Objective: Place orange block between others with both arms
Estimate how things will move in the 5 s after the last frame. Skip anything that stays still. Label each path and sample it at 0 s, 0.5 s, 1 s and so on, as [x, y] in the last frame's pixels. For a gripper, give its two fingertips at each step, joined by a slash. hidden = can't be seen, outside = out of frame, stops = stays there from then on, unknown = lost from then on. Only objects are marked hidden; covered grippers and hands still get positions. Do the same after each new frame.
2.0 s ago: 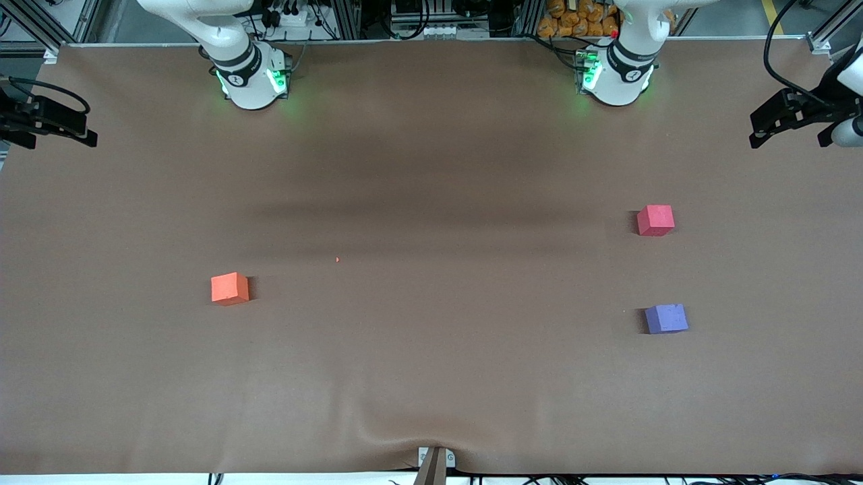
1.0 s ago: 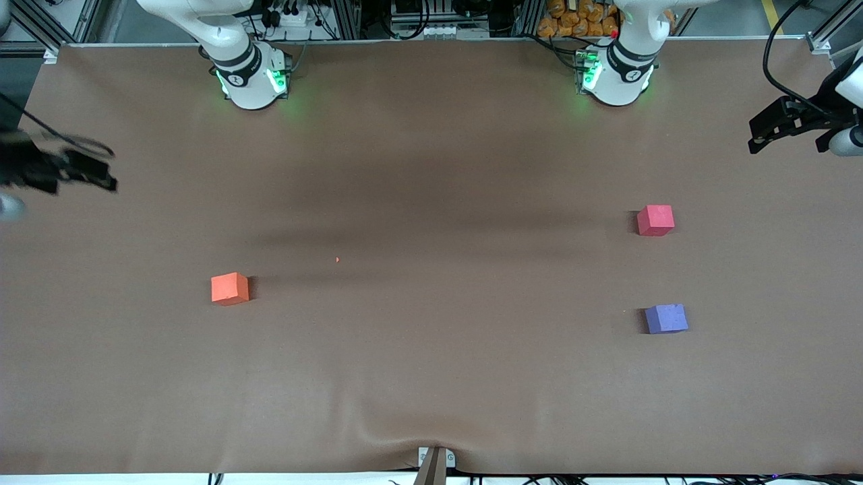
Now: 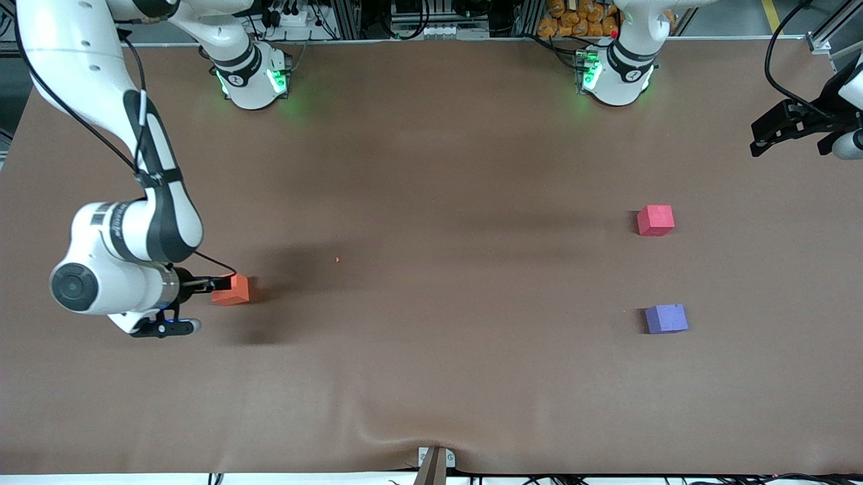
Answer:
orange block: [229, 288] [230, 288] [231, 288] [237, 293] [279, 300] [383, 265] [424, 247] [445, 239] stops
robot's left gripper: [755, 152]/[817, 150] [754, 154]/[816, 151] [749, 156]/[811, 154] [740, 159]/[801, 158] [739, 159]/[799, 159] [737, 161]/[797, 161] [734, 167]/[794, 167] [748, 172]/[808, 169] [748, 175]/[808, 173] [746, 177]/[806, 175] [741, 178]/[801, 177]
robot's right gripper: [188, 287]/[226, 284] [199, 293]/[234, 286] [209, 290]/[242, 283] [219, 294]/[240, 289] [266, 303]/[286, 300] [375, 258]/[396, 257] [435, 229]/[456, 228] [432, 238]/[455, 238] [429, 241]/[463, 240] [382, 238]/[422, 237] [267, 211]/[313, 215]

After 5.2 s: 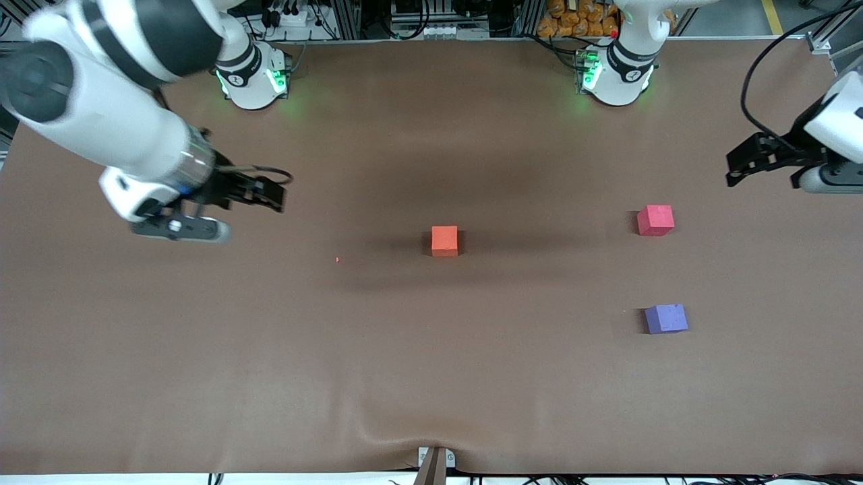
orange block: [445, 241] [445, 241] [445, 241] [445, 241] [445, 241] [445, 241] [447, 242] [453, 243] hidden [654, 279] [660, 278]
robot's left gripper: [731, 182]/[791, 182] [685, 188]/[740, 189] [559, 217]/[606, 214] [466, 226]/[507, 222] [428, 239]/[466, 239] [421, 240]/[456, 241] [429, 237]/[459, 238] [443, 245]/[464, 245] [574, 284]/[599, 281] [653, 273]/[676, 272] [647, 272]/[669, 272]
robot's right gripper: [232, 204]/[280, 207] [148, 188]/[199, 186] [94, 189]/[146, 186] [72, 180]/[126, 176] [52, 175]/[105, 171] [44, 175]/[97, 171] [44, 175]/[97, 172] [44, 175]/[96, 172] [53, 177]/[106, 171] stops

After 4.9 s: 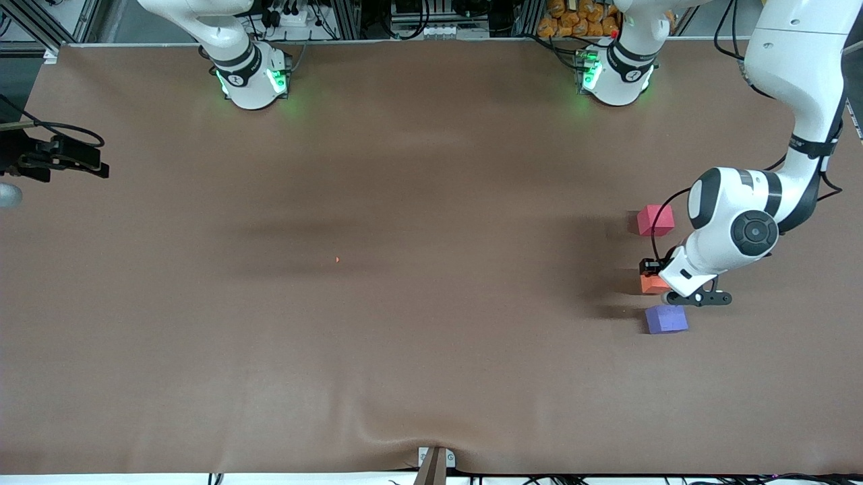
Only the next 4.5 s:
robot's left gripper: [648, 274]/[670, 274] [655, 271]/[677, 270] [652, 269]/[673, 268] [646, 268]/[672, 268] [667, 278]/[707, 275] [735, 260]/[791, 255] [752, 197]/[814, 192] [749, 180]/[807, 174] [752, 177]/[810, 171] [756, 173]/[813, 166]

